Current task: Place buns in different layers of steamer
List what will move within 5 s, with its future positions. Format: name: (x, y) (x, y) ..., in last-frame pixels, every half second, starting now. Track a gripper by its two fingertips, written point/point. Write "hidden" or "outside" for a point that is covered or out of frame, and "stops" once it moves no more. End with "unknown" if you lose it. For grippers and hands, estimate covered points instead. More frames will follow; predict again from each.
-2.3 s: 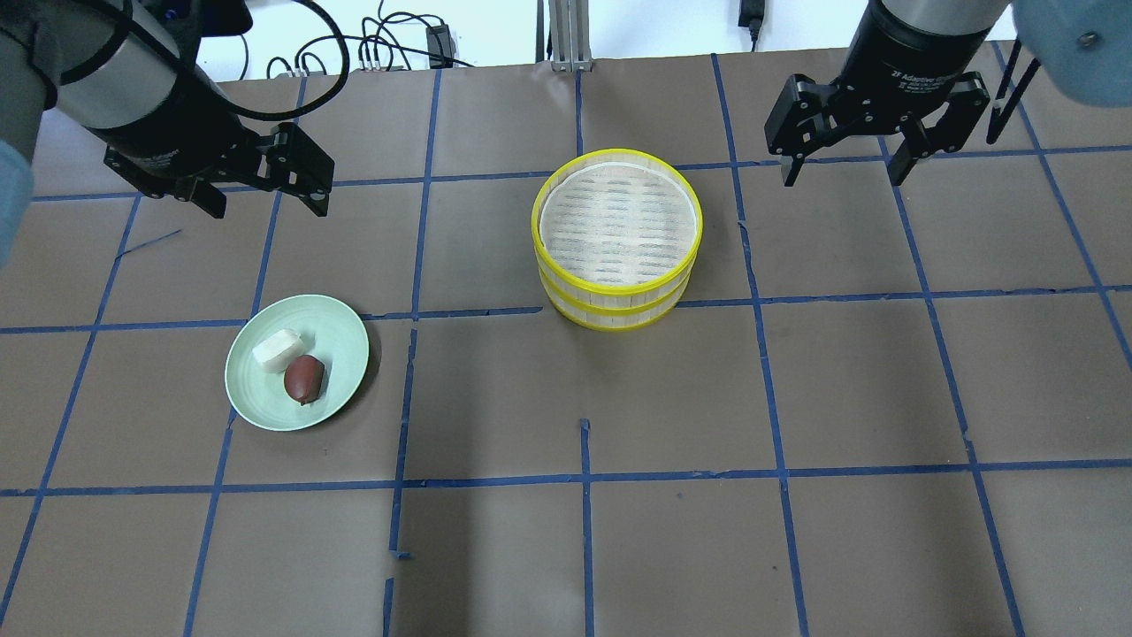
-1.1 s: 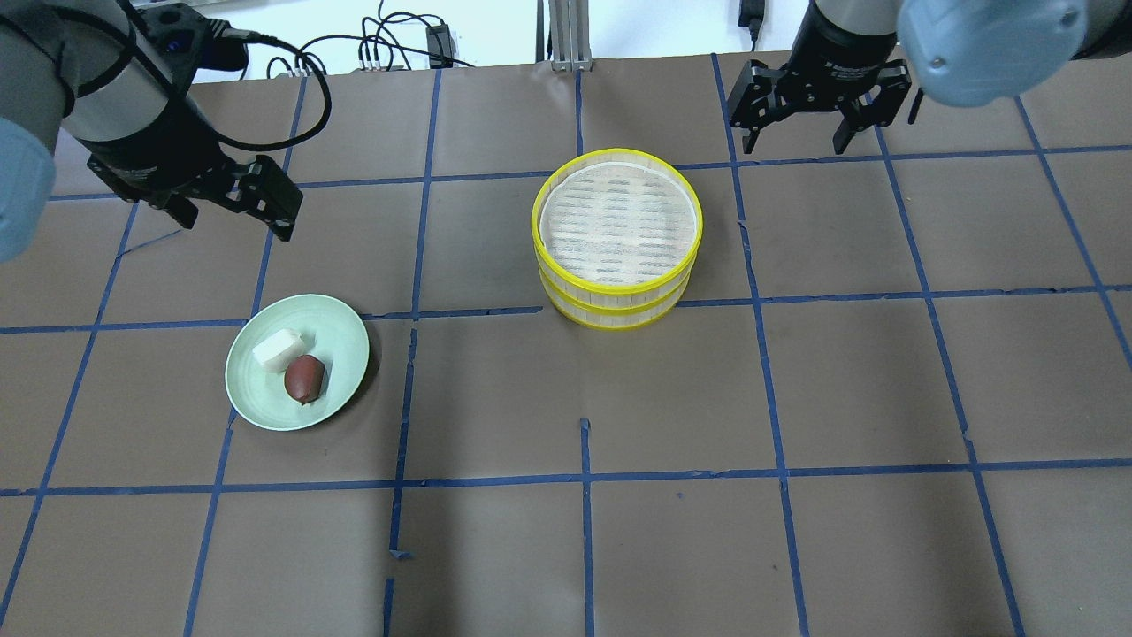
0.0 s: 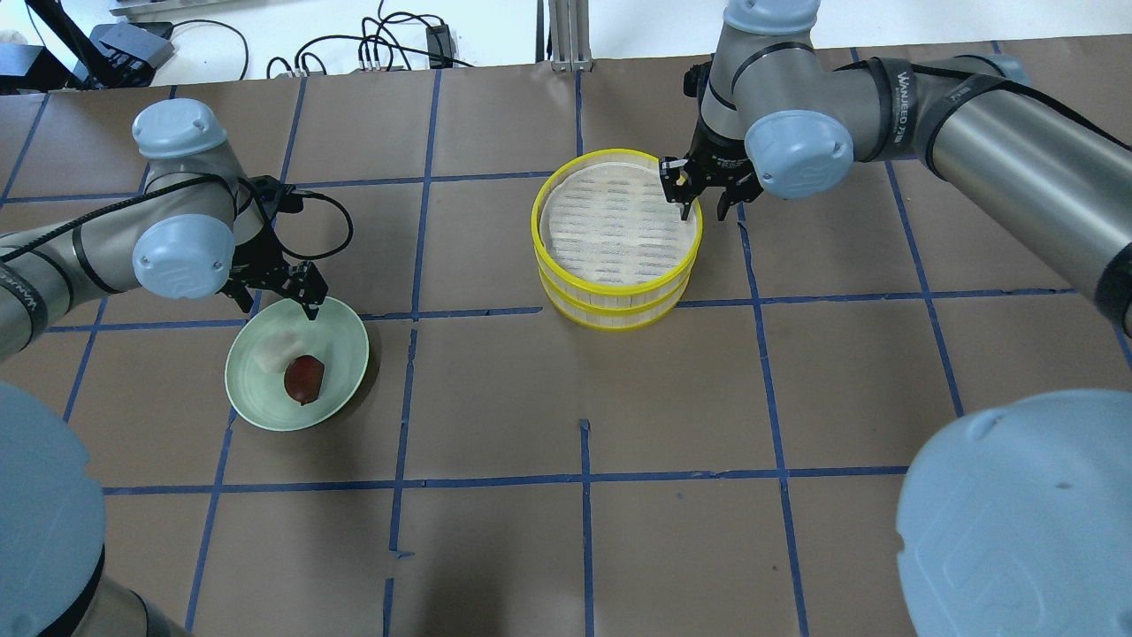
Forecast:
white bun: (278, 349) (277, 349) (272, 351) (265, 348) (260, 317) (295, 263) (476, 201) (581, 195) (622, 203) hidden hidden
yellow-rimmed steamer layer with liner: (615, 228) (614, 221) (634, 204) (695, 186) (768, 188) (814, 193) (817, 202) (815, 205) (812, 198) (732, 198) (640, 202)
robot's left gripper: (251, 311)/(311, 317) (249, 332)/(310, 336) (237, 342)/(299, 345) (255, 346)/(288, 347) (262, 317)/(269, 317) (313, 223)/(319, 223) (478, 187)/(484, 186) (602, 191)/(608, 188) (591, 208)/(633, 192) (491, 199)/(554, 192) (384, 269)/(449, 270)
robot's right gripper: (683, 213)/(720, 214) (690, 223)/(695, 223) (718, 196)/(724, 196) (796, 176)/(802, 176) (862, 168)/(868, 167) (894, 175)/(900, 173) (892, 181)/(898, 179) (891, 182)/(897, 181) (890, 179)/(896, 178) (819, 174)/(825, 174) (724, 201)/(731, 202)

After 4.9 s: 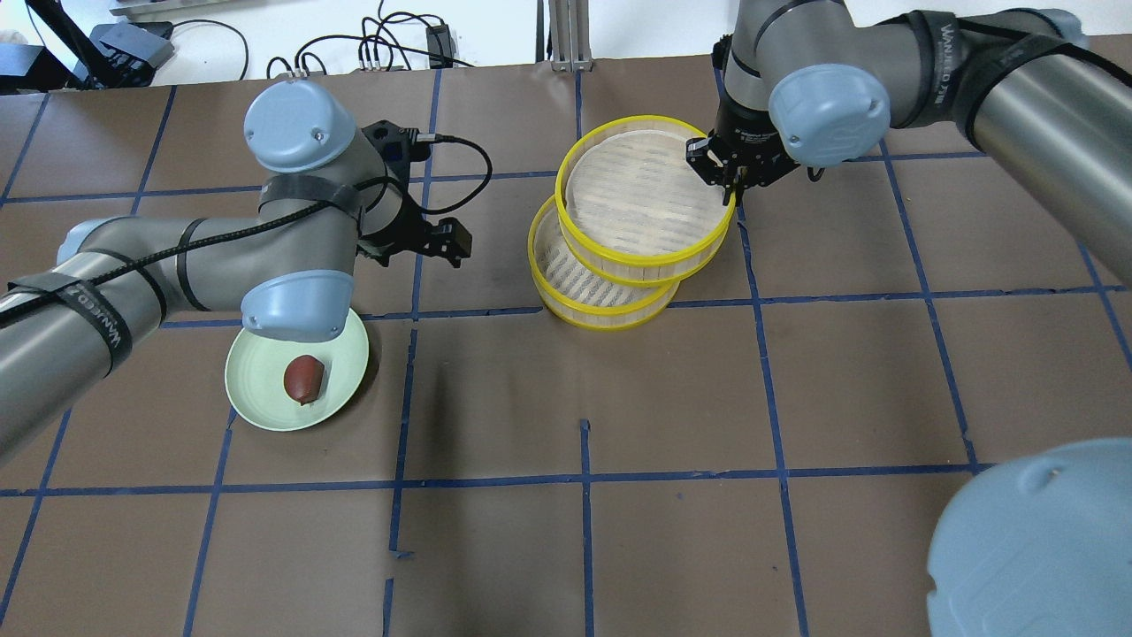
brown bun: (304, 377) (304, 377) (304, 377) (304, 377) (315, 360) (347, 309) (380, 258) (425, 212) (514, 187) (563, 182) (573, 194)
yellow-rimmed steamer layer with liner: (644, 200) (613, 213) (610, 219) (610, 223) stops
robot's left gripper: (394, 259)/(459, 259) (320, 337)/(385, 346) (270, 368)/(334, 377) (272, 374)/(330, 382) (295, 367)/(306, 368) (295, 298)/(299, 299) (336, 229)/(341, 230) (411, 208)/(416, 207) (493, 183)/(498, 182) (571, 170)/(578, 167) (545, 169)/(602, 144)
robot's right gripper: (730, 198)/(736, 199) (696, 214)/(702, 214) (690, 220)/(696, 220) (690, 224)/(696, 224) (689, 226)/(695, 226) (686, 230)/(692, 230) (677, 224)/(708, 225) (746, 172)/(820, 171) (822, 177)/(914, 173) (795, 191)/(888, 182) (792, 192)/(885, 181)

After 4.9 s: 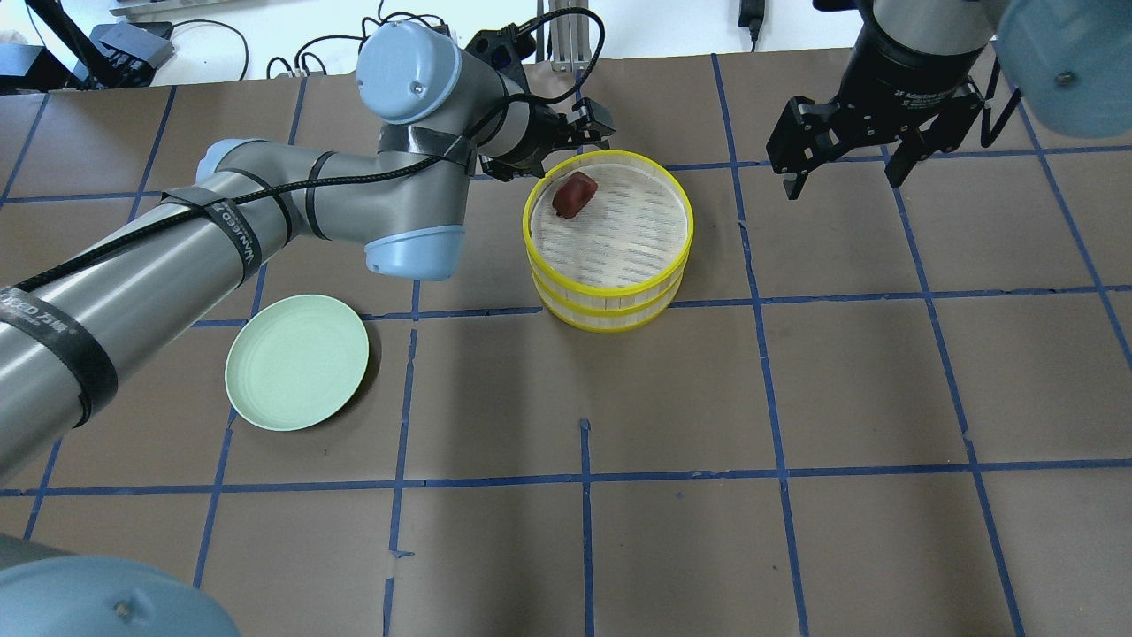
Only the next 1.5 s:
robot's left gripper: (548, 170)/(601, 146) (488, 173)/(558, 156) (316, 219)/(404, 216) (246, 243)/(344, 250)

